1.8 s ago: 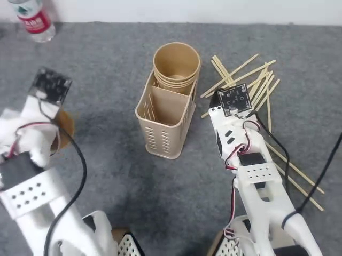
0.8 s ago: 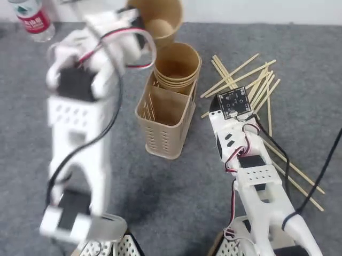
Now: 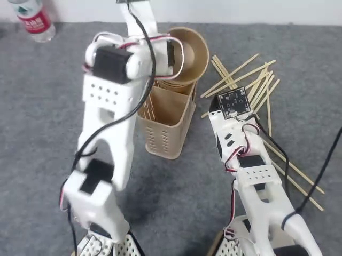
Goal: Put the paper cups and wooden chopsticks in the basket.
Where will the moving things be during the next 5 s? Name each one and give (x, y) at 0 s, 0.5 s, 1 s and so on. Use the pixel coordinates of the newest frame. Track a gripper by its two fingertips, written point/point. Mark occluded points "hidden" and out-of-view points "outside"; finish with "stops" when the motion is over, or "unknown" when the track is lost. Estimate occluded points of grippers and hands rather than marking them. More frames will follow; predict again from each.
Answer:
brown paper cup: (183, 56) (181, 58) (179, 61) (176, 63) (174, 61) (174, 61) (177, 63) stops
left gripper: (161, 47)/(168, 46) (156, 45)/(166, 44) (150, 43)/(164, 42) (148, 43)/(164, 42) (159, 49)/(174, 49) (159, 46)/(177, 47) (153, 38)/(177, 38) (121, 49)/(147, 50) (83, 92)/(107, 93) (92, 124)/(112, 122) (96, 130)/(114, 128)
right gripper: (216, 94)/(221, 93) (216, 95)/(221, 93) (216, 95)/(221, 93) (216, 95)/(221, 93) (216, 95)/(221, 93) (216, 95)/(221, 93) (216, 95)/(221, 93) (217, 97)/(223, 95) (227, 105)/(237, 102) (258, 122)/(273, 119) (283, 145)/(297, 142)

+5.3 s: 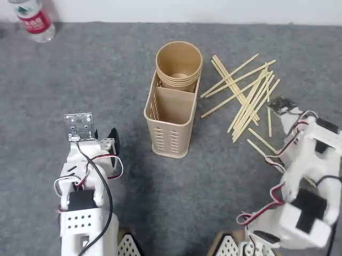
wooden chopstick: (286, 161) (288, 156) (275, 115) (212, 73) (170, 71) (166, 96) (164, 100) stops
wooden chopstick: (285, 175) (285, 175) (285, 175) (285, 175) (285, 175) (285, 175) (285, 175) (284, 176) (280, 178) (278, 179) (260, 139)
right gripper: (282, 156)/(295, 150) (285, 157)/(290, 154) (269, 113)/(274, 110) (208, 77)/(214, 75) (187, 72)/(198, 70) (214, 85)/(232, 81) (257, 128)/(273, 124) (266, 160)/(281, 154) (268, 170)/(279, 164) (270, 173)/(276, 170) (255, 129)/(260, 126)

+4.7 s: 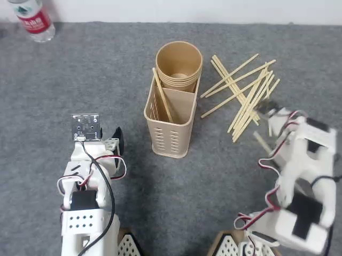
wooden chopstick: (289, 174) (242, 116) (201, 73) (186, 89) (171, 106) (159, 119) stops
wooden chopstick: (252, 103) (252, 103) (252, 103) (252, 103) (252, 103) (252, 103) (252, 103) (252, 103) (250, 101) (252, 93) (256, 89)
wooden chopstick: (254, 107) hidden hidden hidden hidden (254, 107) (254, 107) (254, 106) (251, 103) (252, 99) (255, 92)
wooden chopstick: (256, 110) hidden hidden hidden hidden (256, 110) (256, 110) (256, 110) (253, 106) (253, 102) (257, 94)
wooden chopstick: (240, 78) (240, 78) (240, 78) (240, 78) (240, 78) (240, 78) (240, 78) (240, 78) (236, 76) (234, 78) (234, 78)
wooden chopstick: (235, 95) hidden hidden hidden hidden (235, 95) (235, 95) (234, 95) (230, 94) (226, 92) (225, 92)
right gripper: (281, 167)/(286, 165) (237, 104)/(243, 101) (205, 54)/(214, 51) (225, 58)/(237, 56) (245, 63)/(260, 62) (259, 70)/(277, 70) (253, 88)/(271, 88) (250, 93)/(267, 95) (251, 93)/(259, 94) (253, 87)/(258, 88) (256, 80)/(261, 82)

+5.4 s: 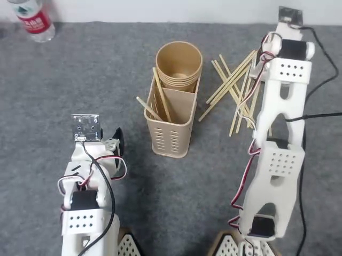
wooden chopstick: (259, 85) (246, 79) (247, 81) (251, 84) (241, 71) (192, 128) (164, 169) (156, 179) stops
wooden chopstick: (258, 85) (244, 81) (245, 82) (248, 85) (238, 70) (200, 43) (175, 44) (164, 61) (165, 80) (163, 101) (163, 101)
wooden chopstick: (260, 87) (245, 83) (245, 85) (248, 87) (239, 72) (201, 45) (176, 46) (165, 63) (166, 82) (164, 100) (164, 100)
left gripper: (102, 129)/(119, 127) (102, 129)/(119, 127) (102, 129)/(119, 127) (102, 129)/(119, 127) (102, 129)/(119, 127) (102, 129)/(119, 127) (102, 129)/(119, 127) (102, 129)/(119, 127) (101, 129)/(119, 128) (97, 129)/(114, 127) (82, 131)/(99, 126)
right gripper: (259, 75)/(264, 76) (244, 71)/(249, 71) (243, 75)/(249, 75) (245, 81)/(251, 81) (235, 71)/(241, 70) (193, 34)/(201, 32) (168, 34)/(175, 31) (160, 59)/(167, 56) (166, 84)/(176, 80) (167, 108)/(180, 99) (165, 162)/(165, 148)

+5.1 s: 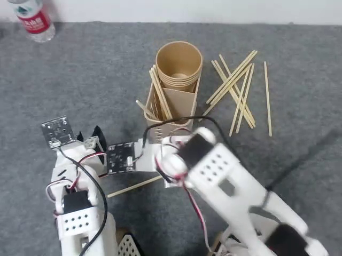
wooden chopstick: (156, 179) (156, 179) (156, 179) (156, 179) (153, 187) (120, 157) (153, 75) (160, 59) (156, 62) (157, 82) (162, 121)
left gripper: (80, 131)/(97, 125) (74, 134)/(90, 127) (48, 167)/(64, 159) (15, 207)/(28, 193) (15, 208)/(28, 194) (15, 208)/(28, 194) (48, 167)/(64, 158) (73, 145)/(89, 139) (93, 130)/(110, 125) (97, 128)/(115, 124) (98, 127)/(115, 124)
right gripper: (165, 170)/(162, 155) (168, 180)/(165, 166) (169, 180)/(166, 167) (168, 178)/(165, 170) (166, 186)/(165, 181) (144, 159)/(143, 154) (151, 71)/(156, 67) (156, 63)/(163, 60) (159, 79)/(166, 77) (173, 80)/(183, 76) (211, 78)/(229, 73)

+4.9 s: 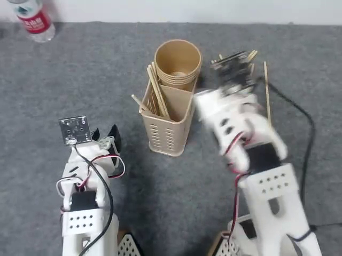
wooden chopstick: (240, 100) (240, 100) (240, 100) (240, 100) (241, 102) (244, 100) (249, 90) (255, 76) (254, 60) (212, 56) (170, 57)
wooden chopstick: (245, 98) (245, 98) (245, 98) (245, 98) (245, 98) (247, 97) (251, 87) (257, 73) (257, 58) (214, 55) (172, 55)
wooden chopstick: (231, 77) (231, 77) (231, 77) (231, 77) (231, 77) (229, 75) (224, 72) (216, 69) stops
wooden chopstick: (234, 78) (234, 78) (234, 78) (234, 78) (234, 78) (232, 77) (230, 75) (228, 73) stops
right gripper: (200, 79)/(218, 73) (253, 74)/(271, 73) (243, 82)/(259, 82) (235, 87)/(251, 87) (237, 90)/(250, 91) (242, 90)/(249, 91) (247, 81)/(253, 82) (253, 68)/(259, 68) (253, 49)/(259, 49) (208, 46)/(215, 45) (165, 48)/(172, 45)

